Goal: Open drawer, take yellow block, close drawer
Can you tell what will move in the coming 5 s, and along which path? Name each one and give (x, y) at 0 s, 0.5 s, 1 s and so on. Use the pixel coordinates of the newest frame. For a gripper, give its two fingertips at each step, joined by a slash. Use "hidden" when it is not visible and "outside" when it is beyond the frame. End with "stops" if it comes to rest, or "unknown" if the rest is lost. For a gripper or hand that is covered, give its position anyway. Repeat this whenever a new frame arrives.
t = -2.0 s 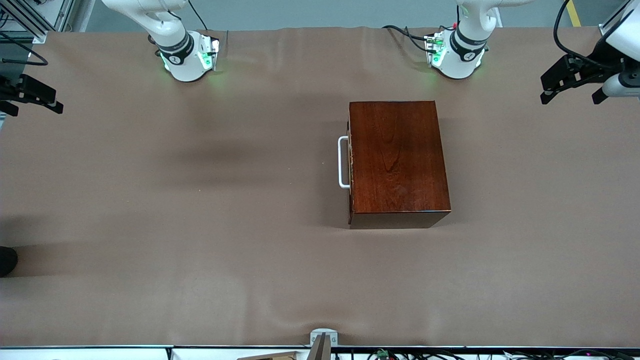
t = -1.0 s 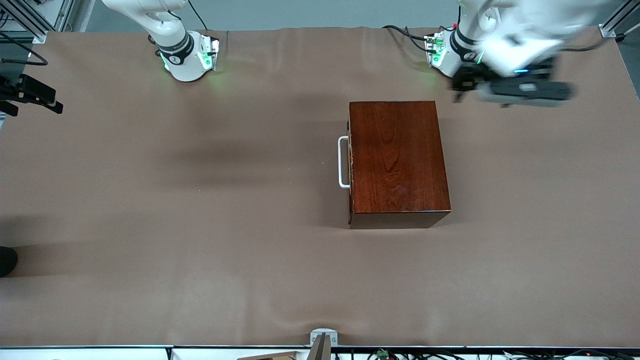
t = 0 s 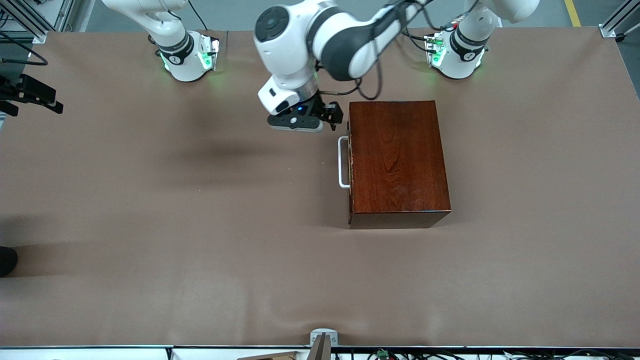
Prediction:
wooden drawer with white handle: (388, 163) (388, 163) (388, 163) (388, 163) (386, 163) (375, 163) (350, 163) (343, 163) stops
yellow block: hidden hidden hidden hidden hidden (351, 154) (326, 153) (319, 153) stops
robot's left gripper: (302, 126)/(333, 128) (315, 152)/(343, 152) (313, 163)/(339, 164) (315, 165)/(341, 163) (317, 168)/(342, 163) (302, 172)/(329, 165) (274, 171)/(302, 164) (267, 170)/(294, 164) (269, 168)/(298, 161) (324, 160)/(360, 150) (431, 163)/(473, 152)
robot's right gripper: (19, 112)/(61, 110) (19, 112)/(61, 110) (19, 112)/(61, 110) (23, 113)/(64, 110) (24, 113)/(66, 109) (24, 113)/(66, 110) (24, 113)/(66, 110) (22, 113)/(64, 110) (13, 114)/(56, 112) (12, 122)/(54, 122) (29, 121)/(68, 127)

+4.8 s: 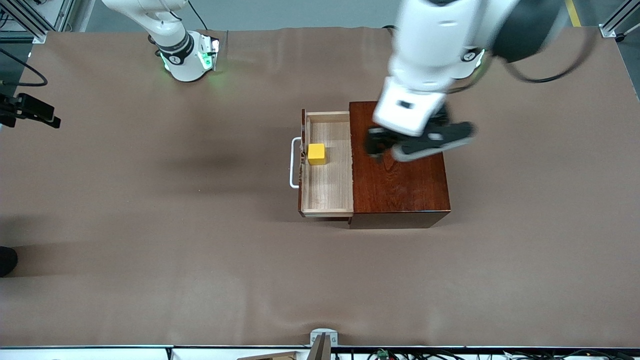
robot's left gripper: (377, 161)/(417, 149) (486, 158)/(529, 147) (551, 147)/(599, 141) (584, 119)/(632, 117) (582, 113)/(629, 110) (578, 105)/(627, 103) (576, 105)/(624, 104) stops
robot's right gripper: (16, 123)/(57, 124) (56, 115)/(92, 128) (90, 113)/(119, 133) (142, 109)/(162, 138) (220, 114)/(234, 146) (275, 124)/(282, 155) (307, 130)/(312, 159) (315, 133)/(320, 161) (315, 136)/(321, 163) (315, 144)/(319, 161) (311, 150)/(313, 167)

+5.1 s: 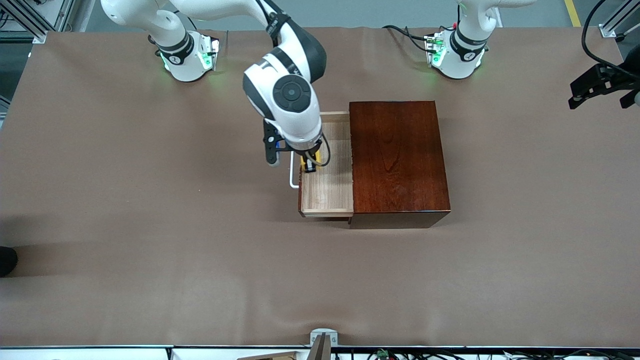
wooden drawer with white handle: (340, 163) (340, 163) (340, 163) (340, 163) (340, 163) (340, 163) (348, 163) (373, 163) (388, 163) stops
yellow block: (311, 159) (295, 160) (262, 158) (202, 158) (165, 166) (129, 174) (112, 181) (121, 187) (126, 187) stops
robot's left gripper: (571, 106)/(619, 105) (491, 105)/(536, 108) (368, 129)/(406, 127) (289, 146)/(320, 136) (262, 162)/(287, 148) (267, 172)/(287, 156) (276, 175)/(294, 156) (307, 179)/(322, 157) (326, 182)/(338, 157) (324, 182)/(338, 157) (381, 171)/(406, 144)
robot's right gripper: (309, 150)/(311, 168) (292, 150)/(295, 168) (253, 149)/(260, 167) (193, 150)/(205, 167) (146, 151)/(161, 164) (117, 170)/(133, 178) (100, 179)/(116, 182) (110, 186)/(125, 187) (115, 187)/(131, 187) (101, 182)/(126, 182) (68, 170)/(95, 170)

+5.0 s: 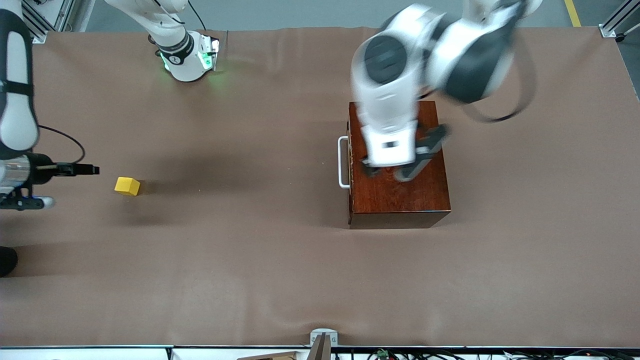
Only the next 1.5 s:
robot's left gripper: (377, 172)/(402, 145) (485, 170)/(524, 153) (538, 151)/(584, 147) (536, 113)/(581, 112)
robot's right gripper: (69, 170)/(97, 170) (39, 153)/(70, 151) (22, 128)/(58, 124) (24, 108)/(61, 110)

